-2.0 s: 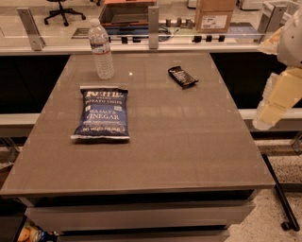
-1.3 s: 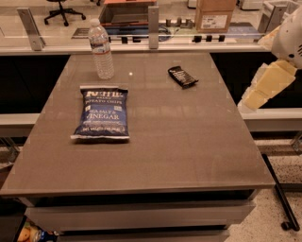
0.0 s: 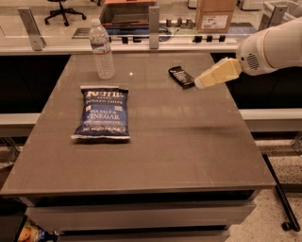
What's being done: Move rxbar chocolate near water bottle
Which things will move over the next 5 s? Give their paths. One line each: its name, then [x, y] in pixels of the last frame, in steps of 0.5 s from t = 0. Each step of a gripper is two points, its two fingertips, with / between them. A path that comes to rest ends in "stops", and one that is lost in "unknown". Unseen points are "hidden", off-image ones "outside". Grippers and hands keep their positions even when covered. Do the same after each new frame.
black rxbar chocolate bar: [183, 77] [183, 77] [183, 77] [183, 77] [183, 77] [183, 77] [183, 77] [182, 77] [183, 75] [188, 74] [190, 74]
robot gripper: [197, 84]/[224, 61] [189, 82]/[214, 63] [185, 81]/[209, 62] [178, 79]/[202, 63] [174, 80]/[195, 67] [172, 82]/[192, 71] [173, 82]/[191, 72] [174, 82]/[189, 73] [178, 78]/[188, 73] [183, 77]/[190, 72] [184, 76]/[190, 72]

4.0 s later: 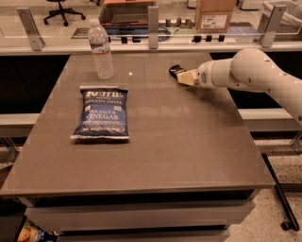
black rxbar chocolate bar: [183, 75] [188, 74] stops
robot gripper: [178, 78]/[188, 73] [183, 77]/[190, 72] stops

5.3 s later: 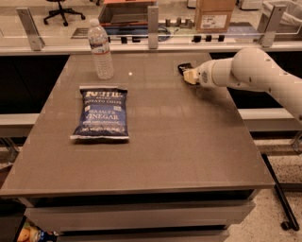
black rxbar chocolate bar: [190, 74] [190, 74] [190, 74] [190, 74] [190, 74] [189, 73] [186, 69] [183, 64] [173, 63] [159, 64] [147, 64]
robot gripper: [184, 76]/[190, 72] [184, 76]/[190, 72] [184, 76]/[190, 72] [184, 76]/[190, 72] [184, 76]/[190, 72] [184, 75]/[190, 71] [183, 72]/[188, 67] [179, 68]/[185, 63] [169, 67]/[175, 62] [156, 68]/[161, 63] [144, 67]/[149, 62]

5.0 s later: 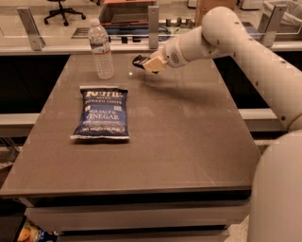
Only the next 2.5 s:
black rxbar chocolate bar: [147, 64] [136, 64] [128, 67] [127, 69] [124, 72] [126, 77]
robot gripper: [144, 67]/[149, 62] [133, 67]/[138, 62] [126, 69]/[131, 65] [124, 72]/[129, 67] [121, 76]/[127, 70] [118, 83]/[128, 69]

